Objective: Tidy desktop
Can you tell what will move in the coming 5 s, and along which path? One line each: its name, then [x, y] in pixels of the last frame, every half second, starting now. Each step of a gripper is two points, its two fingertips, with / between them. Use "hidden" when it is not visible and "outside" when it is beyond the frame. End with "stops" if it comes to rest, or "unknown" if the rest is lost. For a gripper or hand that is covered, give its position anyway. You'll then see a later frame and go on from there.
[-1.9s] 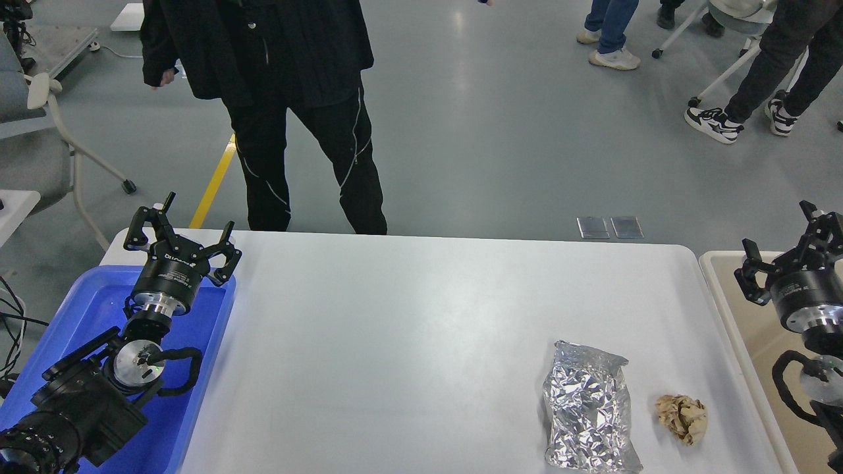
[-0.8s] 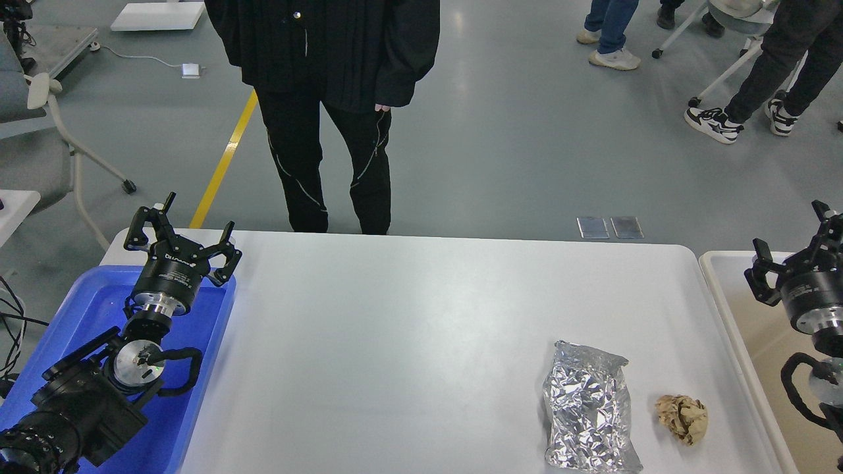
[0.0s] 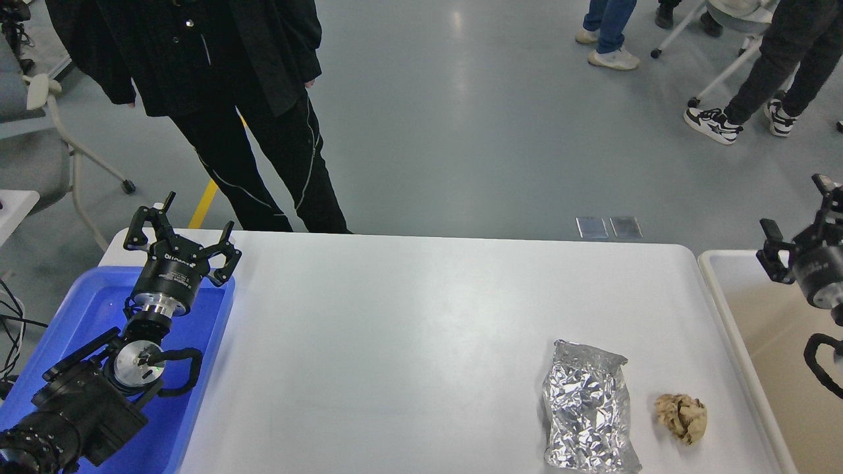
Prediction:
robot's right gripper: [823, 170]/[777, 211] [702, 158]/[712, 199] [628, 167]/[667, 177] [588, 271]/[624, 252] [614, 342]/[650, 325] [623, 369]/[661, 375] [618, 386]/[656, 396] [606, 393]/[644, 403] [598, 392]/[635, 402] [593, 399]/[615, 404] [607, 407]/[607, 407]

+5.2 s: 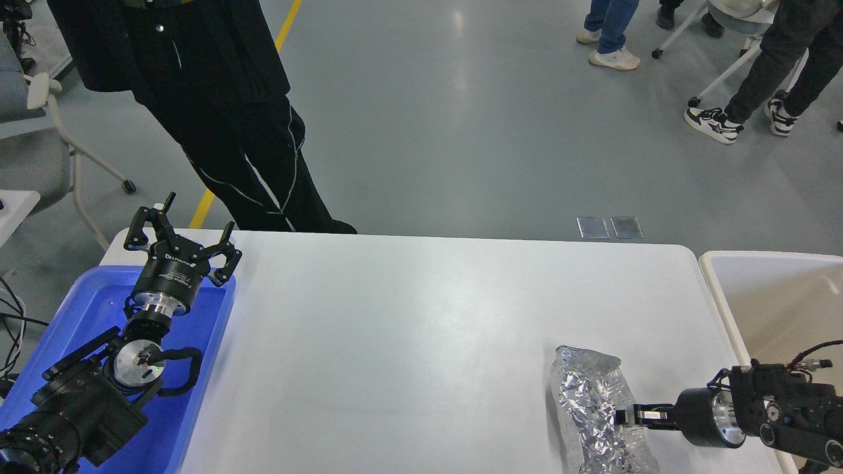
silver foil bag: [599, 416] [603, 381] [628, 281] [659, 172] [788, 103] [836, 192] [841, 275] [828, 350] [782, 401] hidden hidden
robot's right gripper: [609, 406]/[609, 406] [610, 375]/[610, 375] [628, 272]/[628, 272] [653, 175]/[653, 175] [802, 113]/[802, 113] outside outside outside outside outside outside

